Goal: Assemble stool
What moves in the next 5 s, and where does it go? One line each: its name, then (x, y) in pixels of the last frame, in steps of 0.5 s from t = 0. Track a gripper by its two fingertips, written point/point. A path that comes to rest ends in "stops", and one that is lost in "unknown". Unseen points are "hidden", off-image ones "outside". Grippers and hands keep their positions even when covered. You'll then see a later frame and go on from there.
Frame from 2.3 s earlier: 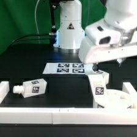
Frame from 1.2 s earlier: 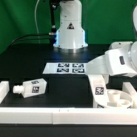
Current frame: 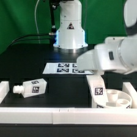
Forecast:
white stool leg: (94, 69) (98, 63) (110, 61) (122, 61) (131, 64) (130, 62) (129, 63) (131, 67) (129, 73) (126, 80) (125, 86)
gripper: (94, 68)/(102, 68) (96, 63)/(105, 63) (106, 55)/(118, 55) (126, 59)/outside (127, 61)/outside (123, 57)/outside (120, 58)/(135, 55) (124, 61)/outside (116, 71)/(131, 70) (117, 76)/(131, 75) (118, 81)/(132, 80)

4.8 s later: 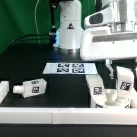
white stool leg: (125, 85) (125, 89) (124, 89) (123, 88) (122, 88) (122, 87) (122, 87) (122, 88) (122, 88) stops
white stool leg: (96, 89) (97, 89) (97, 90) (98, 90) (99, 90) (99, 90) (99, 90) (97, 89) (96, 88) (98, 87) (98, 87)
gripper: (117, 79)/(132, 78) (117, 83)/(131, 83) (112, 84)/(136, 83) (113, 69)/outside (114, 71)/outside (110, 74)/(135, 70) (116, 76)/(134, 71) (113, 87)/(128, 80) (115, 85)/(125, 83) (114, 86)/(129, 86) (119, 85)/(132, 88)

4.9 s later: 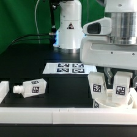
white stool leg: (122, 89) (124, 89) (126, 90) (129, 90) (129, 90) (129, 90) (129, 90) (129, 90) (128, 91) (128, 91) (127, 91)
white stool leg: (98, 87) (98, 88) (98, 88) stops
gripper: (116, 84)/(130, 87) (123, 85)/(131, 89) (131, 86)/(132, 90) (125, 78)/outside (123, 73)/outside (118, 76)/outside (120, 76)/outside (123, 80)/(134, 73) (123, 89)/(130, 82) (123, 88)/(130, 84) (120, 86)/(135, 87)

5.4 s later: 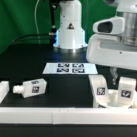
white stool leg: (127, 92) (126, 91) (126, 90) (121, 90) (121, 90) (121, 90) (121, 90) (121, 90) (121, 90) (123, 90) (128, 90)
white stool leg: (99, 89) (100, 89) (100, 89) (98, 90) (98, 90) (98, 90) (98, 90) (98, 90) (98, 90) (98, 90) (102, 91)
gripper: (121, 85)/(135, 88) (124, 84)/(134, 89) (131, 85)/(132, 90) (132, 83)/(133, 92) (127, 70)/outside (121, 71)/outside (116, 74)/outside (117, 78)/outside (115, 88)/outside (120, 87)/(132, 86) (121, 86)/(135, 88)

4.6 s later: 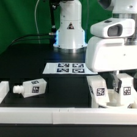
white stool leg: (124, 90) (128, 90) (128, 90) (129, 91) (129, 91) (129, 91) (129, 91) (129, 91) (129, 91) (129, 91) (127, 92)
white stool leg: (98, 90) (102, 91) (102, 91) (101, 90) (101, 90) (100, 90) (100, 90) (100, 90) (100, 90) (100, 90) (99, 89)
gripper: (120, 87)/(133, 86) (121, 85)/(135, 88) (125, 84)/(133, 88) (128, 84)/(129, 88) (130, 85)/(126, 88) (129, 74)/(135, 80) (126, 74)/outside (121, 72)/outside (125, 73)/outside (123, 78)/outside (122, 90)/(134, 82)

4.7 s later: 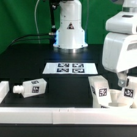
white stool leg: (129, 91) (125, 92) (122, 93) (117, 94) (111, 94) (105, 93) (103, 92) stops
white stool leg: (100, 90) (99, 88) (98, 86) (98, 85) (102, 83) (107, 82) (109, 81) stops
gripper: (126, 85)/outside (122, 89)/(133, 83) (121, 87)/(131, 85) (112, 88)/(126, 88) (107, 88)/(122, 91) (103, 86)/(113, 90) (100, 81)/(115, 87) (98, 73)/(117, 78) (76, 58)/(95, 59) (66, 64)/(83, 65) (48, 71)/(61, 74)

